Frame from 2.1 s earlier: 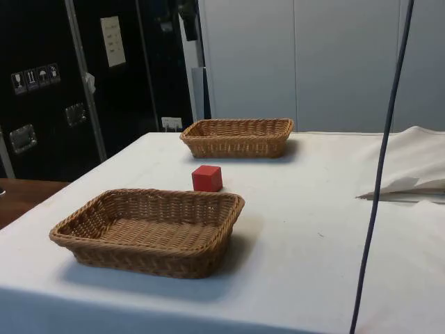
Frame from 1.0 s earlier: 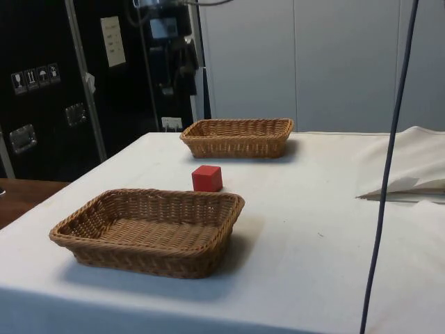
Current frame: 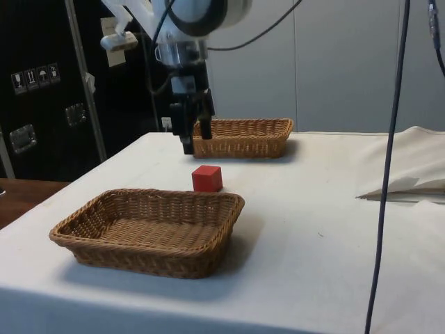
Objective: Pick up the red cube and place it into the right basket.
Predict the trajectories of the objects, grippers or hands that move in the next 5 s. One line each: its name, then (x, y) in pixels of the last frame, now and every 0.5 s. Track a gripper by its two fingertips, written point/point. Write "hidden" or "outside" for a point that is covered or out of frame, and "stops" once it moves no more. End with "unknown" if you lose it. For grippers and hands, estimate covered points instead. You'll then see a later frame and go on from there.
red cube: (207, 180) (207, 180) (207, 180) (207, 180) (207, 180) (208, 177) (208, 163) (208, 141) (212, 123) (220, 114) (228, 113)
black two-finger gripper: (188, 153)/(207, 138) (199, 164)/(215, 149) (200, 172)/(217, 156) (197, 180)/(216, 163) (199, 186)/(215, 169) (203, 184)/(214, 169) (203, 169)/(214, 155) (204, 148)/(215, 135) (208, 129)/(218, 118) (216, 120)/(226, 110) (224, 118)/(233, 108)

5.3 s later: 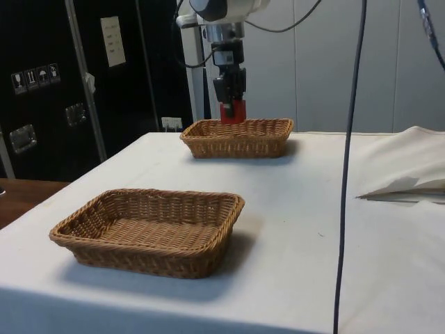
red cube: (233, 112) (239, 116) (243, 122) (243, 130) (243, 124) (244, 128) (244, 131) stops
black two-finger gripper: (229, 117)/(238, 108) (236, 122)/(244, 113) (240, 128)/(247, 119) (241, 136)/(248, 127) (241, 130)/(248, 121) (241, 133)/(248, 124) (242, 136)/(249, 127) (239, 137)/(251, 124) (234, 131)/(248, 120) (224, 122)/(238, 113) (215, 124)/(229, 116)

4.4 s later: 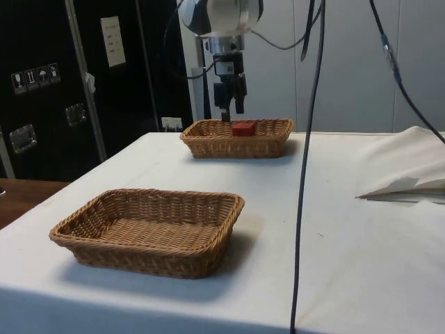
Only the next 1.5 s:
black two-finger gripper: (226, 122)/(240, 113) (217, 123)/(231, 115) (209, 125)/(222, 118) (202, 130)/(216, 122)

